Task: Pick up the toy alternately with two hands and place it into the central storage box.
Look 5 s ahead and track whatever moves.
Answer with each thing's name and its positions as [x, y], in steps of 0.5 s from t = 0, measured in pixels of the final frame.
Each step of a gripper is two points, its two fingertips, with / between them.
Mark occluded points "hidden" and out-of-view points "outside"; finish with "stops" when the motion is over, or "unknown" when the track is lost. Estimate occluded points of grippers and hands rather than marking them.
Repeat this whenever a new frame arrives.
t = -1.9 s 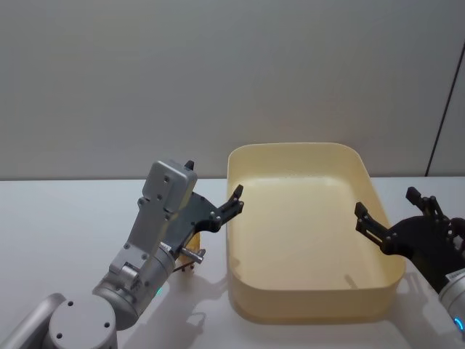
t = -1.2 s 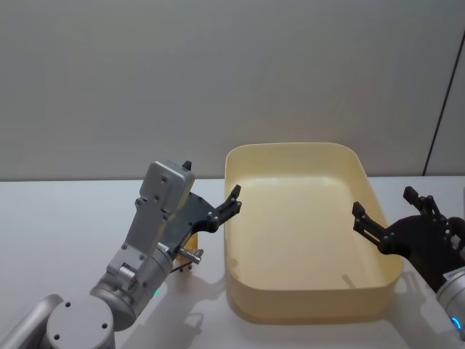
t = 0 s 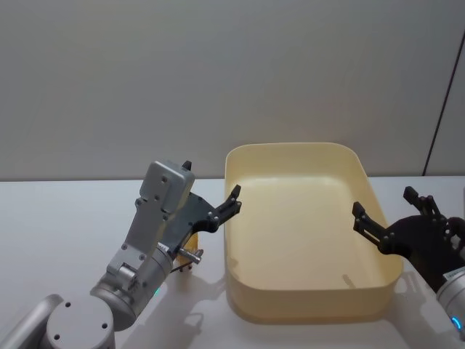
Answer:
orange toy tiger: hidden hidden hidden [429, 250] [429, 250] [428, 249] [424, 250] [426, 244] [438, 208] [412, 174] [335, 197]
robot's right gripper: [357, 204]/[405, 188] [358, 204]/[407, 189] [388, 214]/[438, 200] [428, 242]/outside [433, 258]/outside [413, 257]/[460, 247] [413, 253]/[440, 247] [421, 247]/[437, 244] [437, 212]/[455, 208] [408, 173]/[425, 169] [340, 171]/[362, 163]

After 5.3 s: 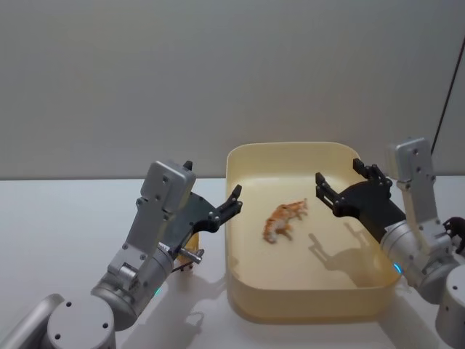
black toy panther: [456, 234] hidden hidden [456, 234] [456, 234] [458, 234] [448, 211] [434, 183] [385, 157] [351, 195] [329, 238]
robot's right gripper: [318, 174]/[352, 161] [364, 175]/[411, 160] [435, 193]/outside outside [455, 242]/outside [455, 243]/outside [456, 237]/outside [434, 194]/[449, 191] [381, 164]/[396, 159] [339, 168]/[367, 158] [358, 164]/[403, 150]

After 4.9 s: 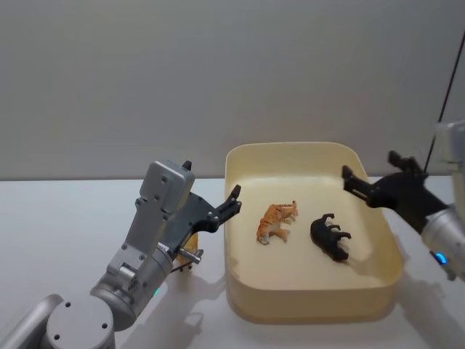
yellow toy lioness: [187, 247] [187, 247] [187, 247] [187, 247] [187, 247] [187, 247] [187, 246] [185, 240] [184, 219] [187, 188] [219, 167]
robot's left gripper: [186, 165]/[233, 188] [168, 181]/[216, 201] [138, 222]/[186, 238] [149, 245]/[194, 265] [162, 245]/[204, 266] [164, 243]/[204, 262] [169, 240]/[202, 254] [174, 240]/[195, 249] [162, 218]/[177, 223] [166, 190]/[182, 194] [199, 167]/[214, 172]
robot's right gripper: [347, 167]/[391, 152] [383, 158]/[430, 146] [394, 156]/[442, 144] [397, 155]/[445, 144] stops

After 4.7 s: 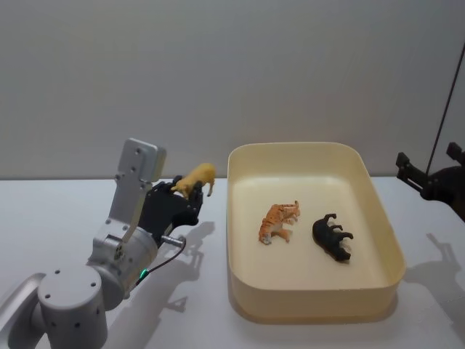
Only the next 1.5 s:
yellow toy lioness: [196, 180] [235, 158] [246, 238] [263, 254]
robot's left gripper: [176, 182]/[191, 186] [217, 157]/[231, 163] [237, 145]/[262, 159] [236, 140]/[276, 162]

